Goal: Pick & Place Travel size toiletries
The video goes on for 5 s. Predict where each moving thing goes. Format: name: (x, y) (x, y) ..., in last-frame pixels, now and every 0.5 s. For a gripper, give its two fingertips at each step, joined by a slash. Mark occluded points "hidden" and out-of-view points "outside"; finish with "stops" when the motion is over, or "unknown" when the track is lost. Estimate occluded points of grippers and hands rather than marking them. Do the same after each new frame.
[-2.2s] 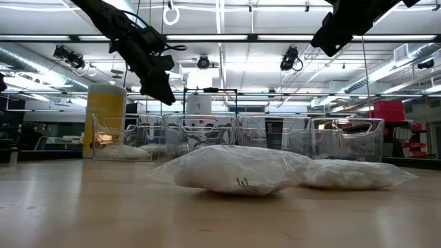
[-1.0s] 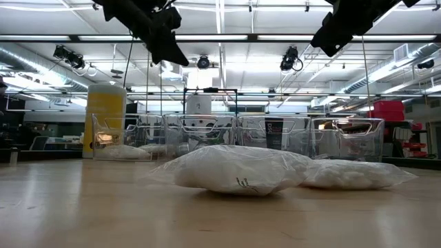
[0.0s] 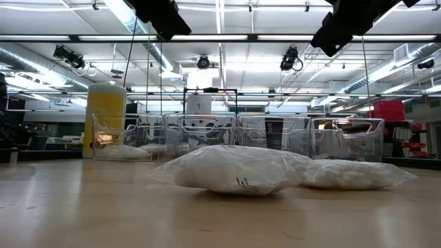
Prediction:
robot's left gripper: (189, 31)/(188, 31) (179, 18)/(178, 18) (171, 17)/(171, 16) (145, 17)/(144, 16) (90, 40)/(90, 40) (32, 105)/(31, 105) (66, 83)/(65, 83) (114, 98)/(113, 98) (122, 111)/(109, 115) (144, 113)/(86, 137) (145, 122)/(83, 153)

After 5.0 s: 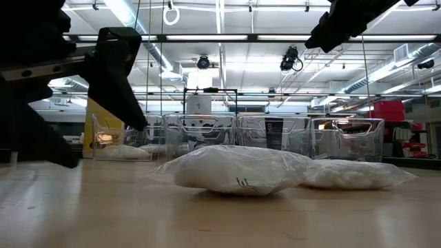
clear bag of white cotton balls: (233, 169) (233, 169) (239, 168) (239, 169) (238, 169) (241, 168) (246, 168) (250, 167) (250, 168) (255, 168) (262, 166)
robot's left gripper: (145, 122)/(83, 153) (163, 107)/(121, 137) (194, 122)/(170, 160) (185, 138)/(156, 177) (191, 142)/(165, 179) (192, 146)/(168, 179) (186, 157)/(172, 175) (180, 166)/(171, 175) (174, 172)/(171, 176) (173, 173)/(172, 175) (185, 157)/(184, 157)

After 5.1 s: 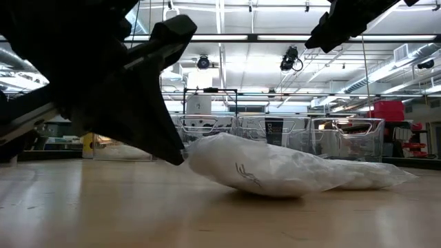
clear bag of white cotton balls: (263, 166) (208, 133) (153, 100) (166, 78) (178, 56) (177, 48) (170, 53) (161, 67) (154, 86) (150, 107) (146, 128)
robot's left gripper: (184, 153)/(184, 154) (180, 104)/(179, 104) (173, 46)/(173, 47) (186, 32)/(186, 32) (186, 18)/(186, 18) (178, 24)/(178, 24) (168, 34)/(168, 34) (160, 51)/(159, 51) (150, 63)/(150, 63) (139, 101)/(139, 101) (141, 102)/(138, 105)

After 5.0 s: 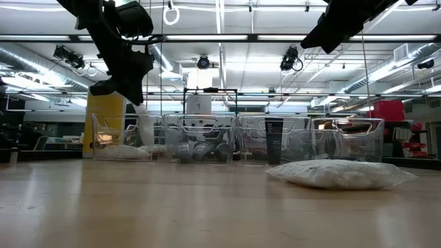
clear bag of white cotton balls: (146, 128) (145, 134) (143, 140) (142, 145) stops
robot's left gripper: (141, 102)/(138, 105) (144, 99)/(134, 108) (144, 93)/(137, 101) (146, 82)/(142, 87) (161, 67)/(161, 67) (181, 22)/(181, 22) outside outside (175, 15)/(175, 15) outside (160, 1)/(160, 1)
robot's right gripper: (304, 46)/(303, 46) (304, 46)/(303, 46) (304, 46)/(304, 46) (304, 45)/(304, 46) (304, 45)/(304, 46) (306, 43)/(306, 44) (306, 42)/(306, 42) (305, 40)/(305, 41) (310, 45)/(309, 45) (306, 64)/(306, 65) (307, 83)/(306, 84)

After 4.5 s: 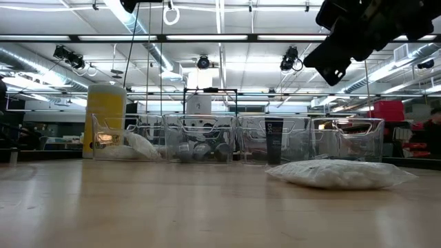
white Vanity Pack bag: (341, 174) (341, 174) (341, 174) (341, 174) (341, 174) (340, 174) (336, 175) (338, 175) (334, 173) (330, 170) (322, 163)
robot's right gripper: (306, 64)/(306, 65) (307, 83)/(306, 84) (319, 119)/(318, 120) (327, 124)/(320, 128) (344, 133)/(324, 140) (338, 169)/(318, 168) (337, 173)/(316, 173) (343, 173)/(326, 174) (337, 173)/(330, 173) (335, 172)/(332, 172) (315, 153)/(313, 153)

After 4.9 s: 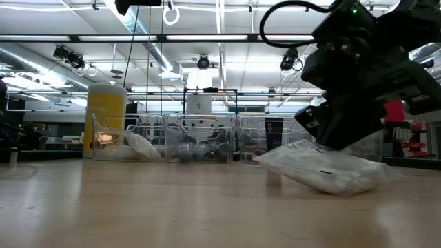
white Vanity Pack bag: (327, 168) (302, 141) (276, 108) (242, 56) (224, 22) (220, 8) (220, 3) (222, 5) stops
robot's left gripper: (160, 3)/(160, 3) (160, 2)/(160, 2) outside outside outside outside outside outside outside outside outside
robot's right gripper: (320, 158)/(318, 158) (304, 130)/(302, 131) (290, 85)/(289, 85) (260, 35)/(259, 36) (243, 11)/(243, 11) outside outside outside outside stops

